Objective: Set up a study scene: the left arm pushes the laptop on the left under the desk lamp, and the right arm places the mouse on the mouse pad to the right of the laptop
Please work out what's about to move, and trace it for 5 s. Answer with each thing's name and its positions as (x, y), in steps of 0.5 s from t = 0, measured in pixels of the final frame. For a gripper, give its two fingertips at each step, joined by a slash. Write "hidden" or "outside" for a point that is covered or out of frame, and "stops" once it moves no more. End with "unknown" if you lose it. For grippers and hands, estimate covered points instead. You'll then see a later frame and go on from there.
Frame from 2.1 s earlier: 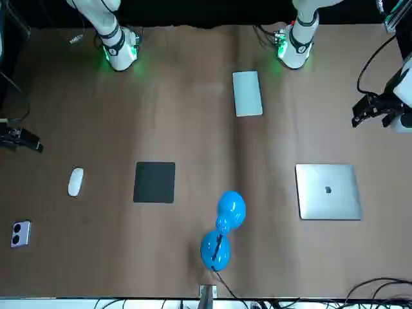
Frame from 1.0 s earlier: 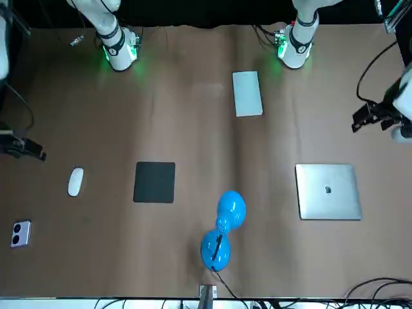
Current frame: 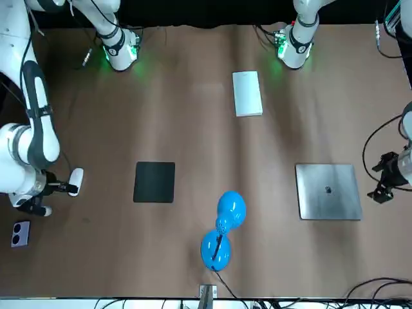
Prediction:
silver laptop: (329, 192) (329, 192) (329, 192) (329, 192) (325, 193) (316, 195) (303, 192) (289, 187) (276, 185) (250, 181) (231, 177)
white computer mouse: (75, 182) (75, 182) (75, 182) (75, 182) (75, 182) (75, 182) (75, 184) (75, 188) (98, 196) (133, 192) (144, 194)
left gripper: (77, 190)/(65, 187) (79, 187)/(66, 185) (81, 185)/(67, 183) (81, 185)/(68, 183) (81, 185)/(68, 183) (80, 186)/(68, 183) (80, 188)/(68, 186) (80, 192)/(68, 189) (103, 199)/(91, 196) (139, 193)/(126, 191) (150, 194)/(138, 192)
right gripper: (373, 169)/(369, 194) (368, 177)/(370, 202) (363, 181)/(368, 206) (358, 180)/(362, 205) (354, 182)/(358, 207) (343, 183)/(348, 207) (330, 181)/(334, 205) (316, 177)/(320, 202) (304, 176)/(307, 200) (278, 172)/(281, 196) (261, 167)/(263, 191)

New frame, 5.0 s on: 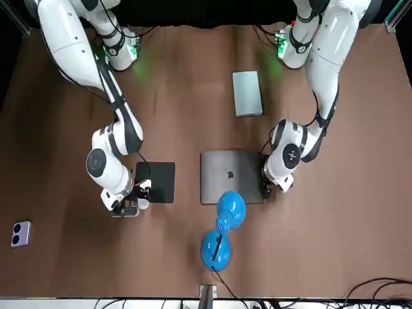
silver laptop: (231, 177) (221, 177) stops
left gripper: (150, 194)/(138, 192) (156, 195)/(144, 193) (156, 192)/(144, 191) (158, 192)/(143, 190) (156, 196)/(141, 193) (115, 202)/(100, 197) (90, 179)/(77, 175) (66, 155)/(56, 151) (54, 143)/(46, 139) (52, 142)/(45, 136) (50, 141)/(45, 134)
right gripper: (261, 167)/(263, 191) (249, 166)/(251, 190) (248, 165)/(250, 190) (261, 170)/(263, 195) (285, 163)/(281, 189) (315, 165)/(305, 178) (336, 155)/(341, 163) (357, 145)/(379, 147) (366, 135)/(396, 135) (364, 124)/(396, 125) (363, 113)/(395, 115)

